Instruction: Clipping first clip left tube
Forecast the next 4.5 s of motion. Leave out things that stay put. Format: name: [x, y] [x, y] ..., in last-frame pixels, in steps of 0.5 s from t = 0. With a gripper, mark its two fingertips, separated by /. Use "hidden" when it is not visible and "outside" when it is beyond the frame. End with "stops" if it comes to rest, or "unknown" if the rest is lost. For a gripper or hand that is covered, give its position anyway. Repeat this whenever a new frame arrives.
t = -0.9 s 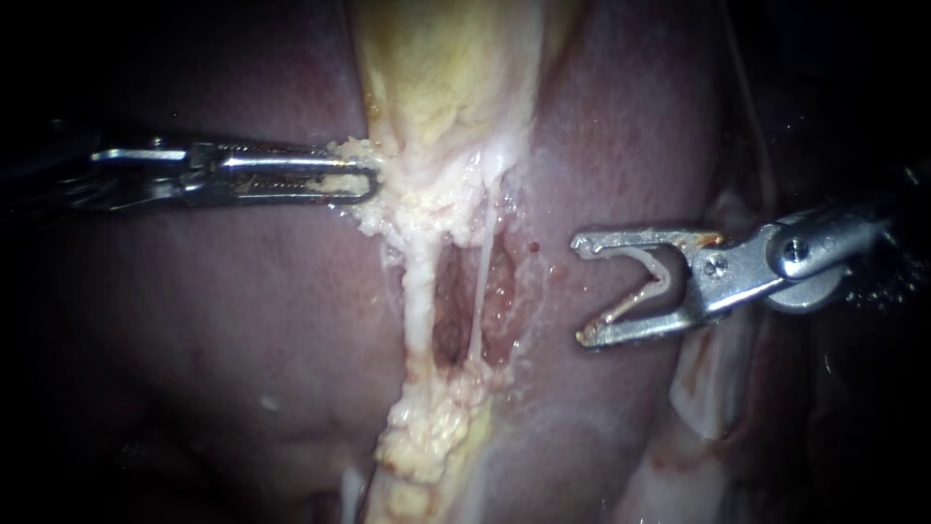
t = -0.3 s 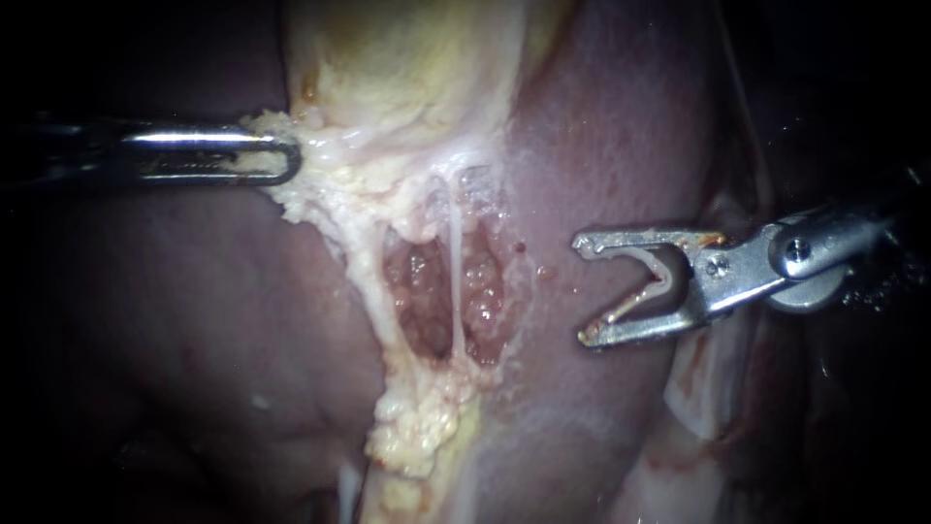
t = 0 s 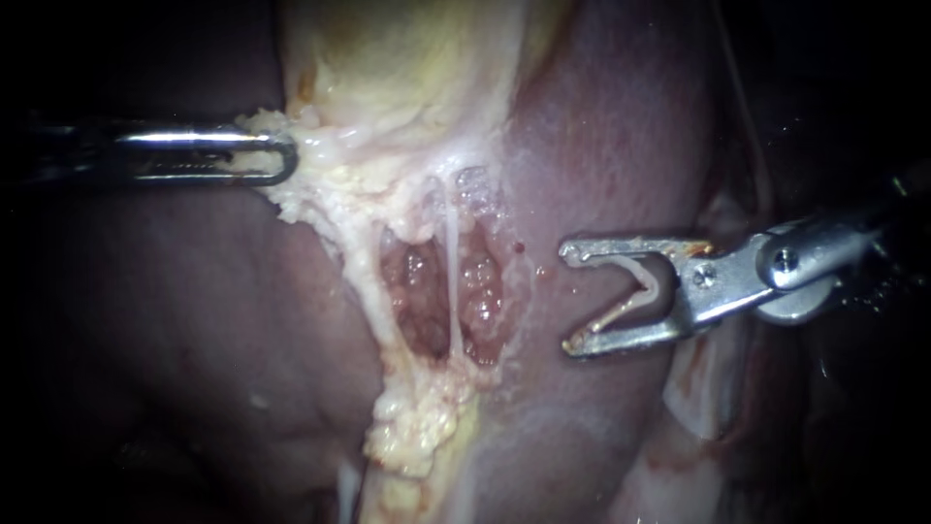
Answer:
white surgical clip: [612, 294] [543, 361] [492, 370] [482, 354] [454, 366] [417, 385] [392, 397] [380, 431] [368, 426] [361, 416]
thick white duct: [374, 303] [384, 307] [386, 307] [388, 307] [387, 308] [384, 311] [377, 316] [367, 335] stops
thin white artery: [452, 269] [461, 272] [461, 272] [463, 272] [462, 273] [462, 275] [461, 277] [454, 290] stops
left gripper: [294, 159]/[288, 153] [313, 172]/[307, 166] [316, 172]/[310, 166] stops
right gripper: [561, 250]/[564, 348] [490, 323]/[490, 412] [445, 333]/[445, 419] [436, 320]/[433, 400] [404, 333]/[404, 416] [359, 354]/[371, 436] [329, 369]/[345, 446] [317, 404]/[332, 483] [310, 414]/[317, 457] [305, 416]/[307, 431]

